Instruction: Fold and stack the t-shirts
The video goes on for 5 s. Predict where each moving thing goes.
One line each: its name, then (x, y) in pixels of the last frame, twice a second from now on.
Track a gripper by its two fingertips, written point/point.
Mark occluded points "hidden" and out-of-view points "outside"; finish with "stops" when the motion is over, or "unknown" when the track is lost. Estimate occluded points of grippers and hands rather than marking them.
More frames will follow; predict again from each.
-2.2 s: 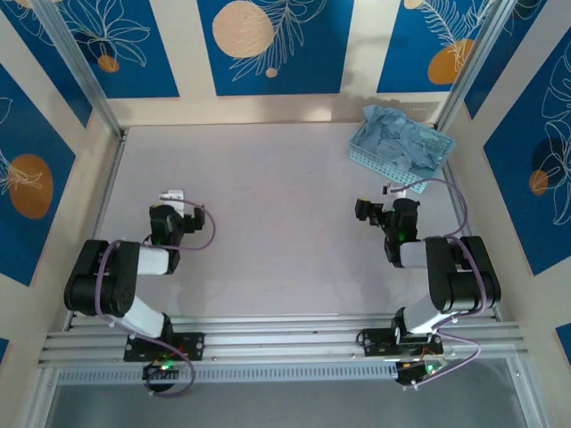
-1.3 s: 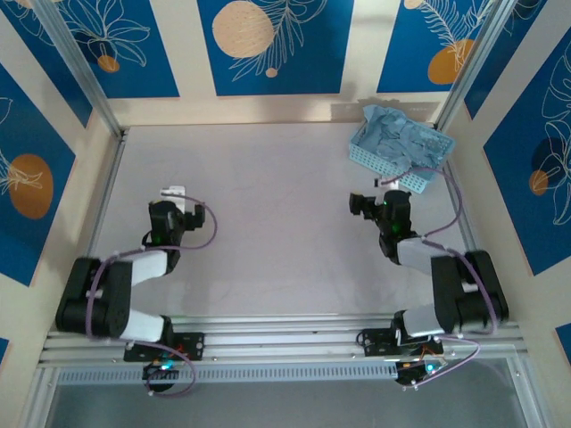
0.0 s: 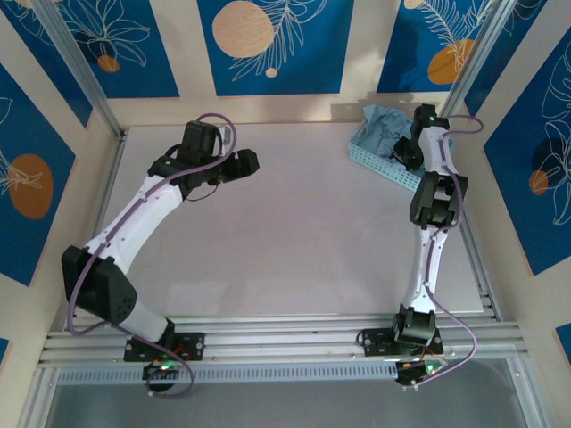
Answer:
light blue t-shirt: (399, 141) (396, 119) (336, 149) (281, 217) (276, 231) (276, 231) (269, 216) (261, 198) (263, 187) (278, 214) (275, 220)
robot's left gripper: (233, 171)/(255, 164) (222, 170)/(245, 163) (187, 171)/(215, 162) (197, 198)/(221, 191) (241, 243)/(265, 245) (266, 243)/(289, 246) (264, 232)/(264, 232) (204, 175)/(204, 175) (188, 163)/(188, 163) (198, 181)/(198, 181) (214, 191)/(214, 191)
robot's right gripper: (394, 162)/(400, 167) (407, 87)/(409, 89) (320, 57)/(322, 57) (253, 199)/(261, 200) (298, 187)/(315, 195) (326, 215)/(342, 224) (324, 224)/(324, 224) (328, 162)/(328, 162) (346, 154)/(347, 154) (361, 162)/(361, 162) (346, 196)/(361, 208)

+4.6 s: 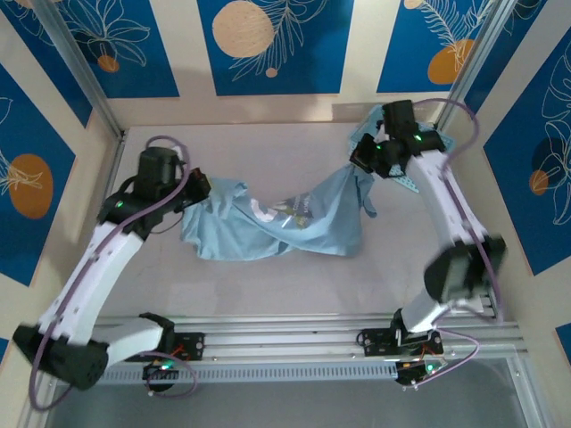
light blue t-shirt: (278, 218) (274, 221) (274, 221) (264, 218) (255, 186) (254, 180) (246, 200) (240, 210) (243, 208) (248, 199) (253, 186)
robot's left gripper: (205, 183)/(205, 183) (213, 193)/(214, 193) (213, 196)/(213, 196) (209, 185)/(210, 184) (153, 142)/(153, 142) (133, 82)/(134, 82) (170, 117)/(187, 102) (181, 206)/(194, 197) (172, 245)/(181, 237) (171, 217)/(175, 214) (168, 225)/(177, 216)
robot's right gripper: (354, 161)/(355, 161) (347, 211)/(363, 223) (343, 251)/(354, 262) (348, 200)/(349, 201) (386, 137)/(387, 137) (391, 89)/(391, 89) (335, 99)/(348, 113) (307, 188)/(315, 193) (303, 224)/(311, 229) (331, 196)/(336, 201) (331, 182)/(341, 189)

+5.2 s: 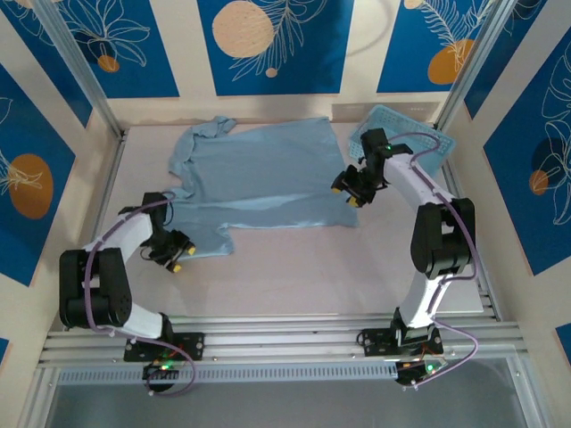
light blue t-shirt: (255, 181) (255, 181) (255, 184) (255, 182) (255, 182) (256, 182) (256, 186) (256, 192) stops
robot's left gripper: (181, 265)/(190, 254) (186, 256)/(186, 256) (180, 247)/(180, 247) (186, 228)/(193, 219) (179, 247)/(192, 232) (192, 256)/(194, 254) (204, 268)/(204, 267) (204, 284)/(215, 266) (189, 299)/(197, 289) (193, 303)/(204, 289) (198, 275)/(199, 275)
robot's right gripper: (336, 191)/(348, 200) (347, 214)/(356, 221) (349, 221)/(356, 226) (348, 218)/(356, 223) (349, 217)/(357, 222) (348, 219)/(356, 224) (349, 218)/(357, 223) (349, 218)/(357, 223) (344, 221)/(352, 226) (336, 231)/(345, 235) (341, 232)/(351, 238)

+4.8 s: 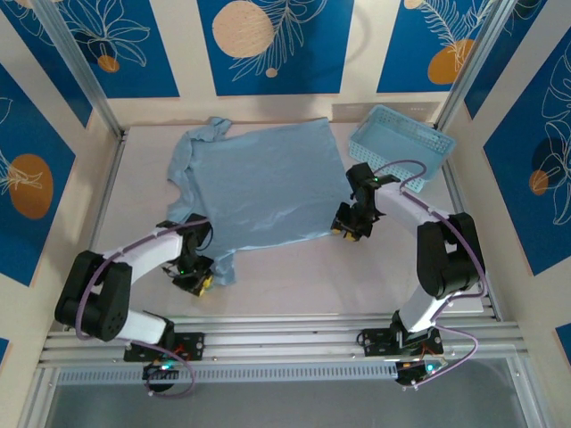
light blue t-shirt: (256, 193) (256, 192) (255, 192) (255, 192) (255, 192) (255, 192) (254, 192) (245, 162) (214, 162) (225, 123) (236, 84)
robot's left gripper: (201, 291)/(205, 286) (181, 260)/(181, 260) (169, 266)/(169, 265) (168, 265)/(168, 265) (167, 265)/(168, 265) (168, 265)/(168, 265) (170, 259)/(170, 258) (153, 170)/(153, 170) (56, 136)/(56, 136) (138, 93)/(138, 93) (82, 4)/(82, 4)
robot's right gripper: (336, 231)/(345, 236) (358, 226)/(369, 235) (354, 229)/(363, 235) (352, 214)/(360, 221) (354, 214)/(365, 222) (355, 223)/(365, 232) (352, 218)/(352, 218) (348, 138)/(348, 138) (375, 119)/(375, 119) (340, 110)/(340, 111) (383, 22)/(383, 22)

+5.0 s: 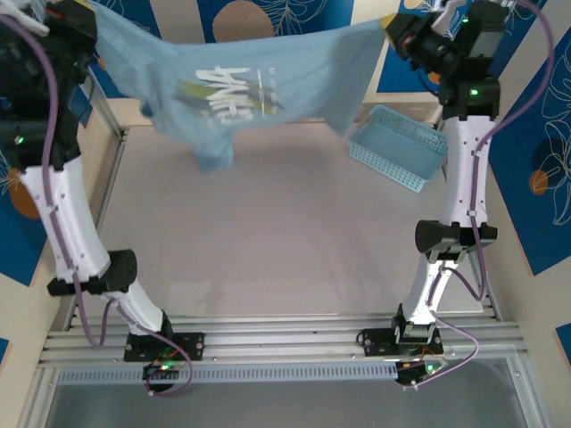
light blue t-shirt: (236, 84) (248, 142) (241, 187) (240, 191) (240, 194) (238, 188) (234, 176) (251, 204) (260, 214) (261, 216) (256, 204)
robot's left gripper: (84, 5)/(84, 5) (156, 170)/(156, 170) (206, 266)/(206, 265) (157, 219)/(157, 219) (120, 105)/(120, 105) (93, 38)/(93, 38) (87, 83)/(87, 83) (209, 267)/(209, 267) (212, 271)/(212, 271) (208, 277)/(208, 277) (196, 257)/(196, 257)
robot's right gripper: (382, 23)/(382, 23) (346, 134)/(346, 135) (345, 209)/(346, 209) (350, 203)/(351, 203) (341, 123)/(341, 123) (342, 48)/(342, 49) (348, 80)/(349, 80) (370, 204)/(370, 204) (388, 235)/(388, 235) (388, 243)/(389, 244) (362, 240)/(362, 240)

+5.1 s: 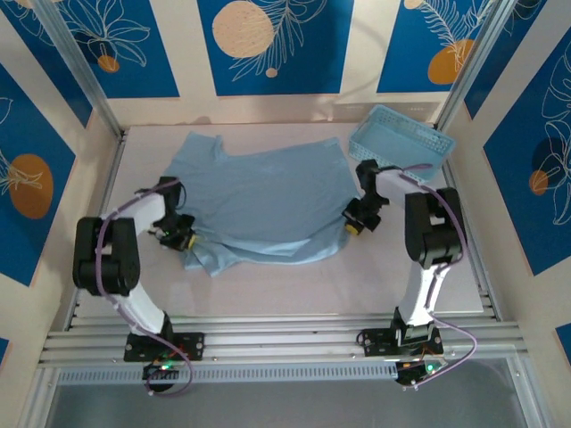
light blue t-shirt: (255, 202) (252, 203) (250, 203) (248, 203) (250, 203) (246, 203) (241, 195) stops
robot's left gripper: (190, 246)/(190, 246) (169, 224)/(169, 224) (185, 296)/(185, 296) (185, 299)/(192, 289) (176, 237)/(181, 228) (168, 217)/(173, 210) (160, 199)/(171, 186) (153, 266)/(165, 253) (166, 302)/(177, 291) (178, 291)/(178, 291) (168, 288)/(168, 288)
robot's right gripper: (351, 231)/(351, 231) (334, 216)/(334, 217) (355, 243)/(356, 244) (367, 240)/(370, 242) (353, 208)/(362, 214) (320, 189)/(329, 194) (312, 180)/(321, 186) (317, 178)/(330, 188) (323, 214)/(337, 223) (334, 225)/(346, 234) (345, 234)/(355, 243)

